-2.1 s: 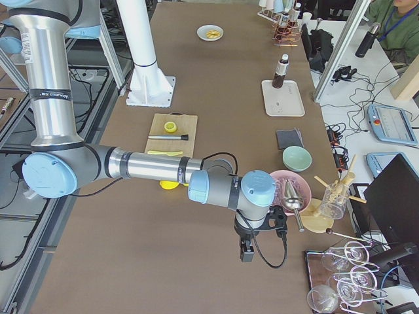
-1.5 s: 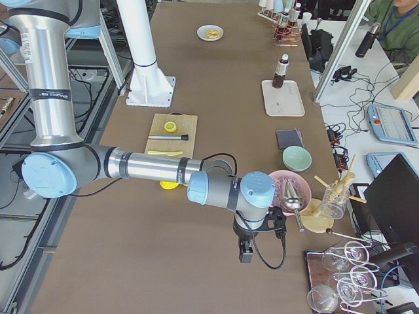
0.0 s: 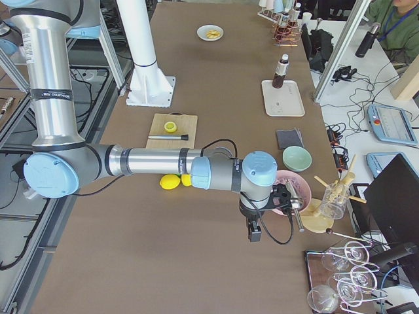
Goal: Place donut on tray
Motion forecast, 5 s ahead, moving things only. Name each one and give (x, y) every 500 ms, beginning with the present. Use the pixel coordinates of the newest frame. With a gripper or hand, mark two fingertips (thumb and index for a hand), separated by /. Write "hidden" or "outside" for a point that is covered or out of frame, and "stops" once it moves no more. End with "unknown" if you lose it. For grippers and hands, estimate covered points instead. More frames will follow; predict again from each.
white plate: (210, 33) (210, 33) (210, 33) (210, 33) (210, 33) (210, 33) (210, 33) (211, 33) (216, 34) (221, 34) (225, 38)
yellow twisted donut: (213, 34) (213, 34) (213, 34) (213, 34) (213, 34) (213, 34) (213, 34) (213, 34) (219, 35) (224, 35) (229, 39)
robot's left gripper: outside outside (224, 2)/(222, 6) (218, 13)/(216, 17) (216, 18)/(214, 21) (214, 23)/(212, 25) (213, 24)/(212, 26) (213, 26)/(213, 26) (213, 26)/(213, 26) (220, 29)/(220, 29) (228, 31)/(228, 31)
robot's right gripper: (246, 212)/(251, 237) (246, 205)/(253, 229) (243, 207)/(249, 230) (240, 210)/(245, 233) (238, 210)/(243, 233) (238, 211)/(242, 234) (239, 209)/(243, 232) (239, 206)/(243, 228) (244, 199)/(249, 221) (251, 174)/(256, 194) (247, 143)/(249, 161)

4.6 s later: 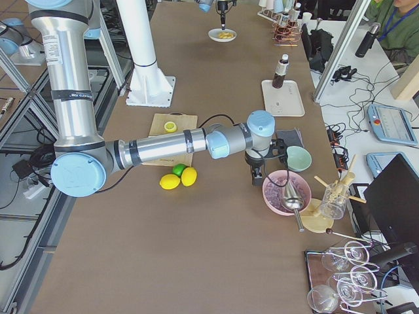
white plate: (222, 35) (226, 40) (229, 45) hidden hidden hidden hidden (222, 80) stops
yellow twisted donut: (226, 35) (230, 41) (234, 46) hidden hidden hidden hidden (225, 80) stops
robot's left gripper: (223, 29)/(223, 29) (228, 32)/(228, 32) (229, 37)/(229, 37) (229, 51)/(229, 51) (222, 63)/(222, 64) (215, 67)/(216, 67) stops
robot's right gripper: (251, 165)/(255, 184) (246, 136)/(247, 154) (242, 114)/(241, 129) (236, 92)/(233, 107) (226, 85)/(223, 98) (222, 84)/(219, 98) (218, 85)/(216, 96) (215, 87)/(213, 96) (215, 88)/(214, 92) stops

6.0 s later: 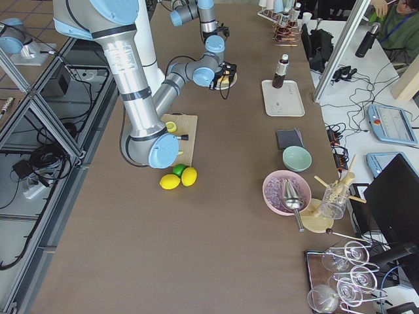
white plate: (223, 80) (233, 82) (244, 84) (263, 90) (276, 94) (281, 96) (285, 97) stops
yellow twisted donut: (225, 80) (237, 82) (248, 84) (269, 90) (282, 95) (286, 97) (290, 99) stops
human hand: (386, 8)/(384, 16) (389, 7)/(385, 13) (391, 6)/(386, 11) (389, 8)/(387, 13) (388, 13)/(387, 19) (389, 19)/(386, 26) (389, 26)/(384, 32) (390, 20)/(386, 26) (390, 14)/(387, 19) (390, 8)/(389, 12) (388, 6)/(386, 11)
robot's left gripper: (214, 65)/(215, 66) (213, 55)/(215, 59) (216, 41)/(217, 45) (226, 26)/(225, 31) (236, 10)/(233, 15) (241, 1)/(237, 6) (241, 0)/(238, 5) outside/(239, 4) outside outside outside
robot's right gripper: (214, 89)/(214, 89) (218, 89)/(218, 90) (232, 94)/(232, 94) (257, 97)/(257, 97) (274, 107)/(274, 107) (281, 107)/(281, 108) (279, 100)/(278, 103) (284, 97)/(280, 109) (284, 118)/(283, 132) (273, 167)/(277, 185) (249, 213)/(252, 236)

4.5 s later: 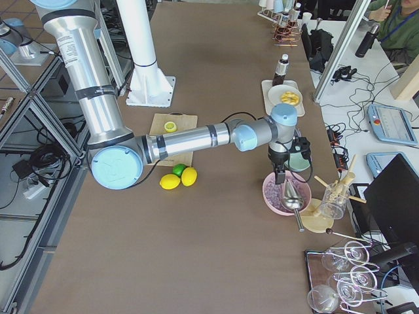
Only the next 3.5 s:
robot's right gripper: (273, 168)/(277, 185) (249, 213)/(252, 236) (239, 227)/(239, 252) (237, 229)/(235, 255) stops

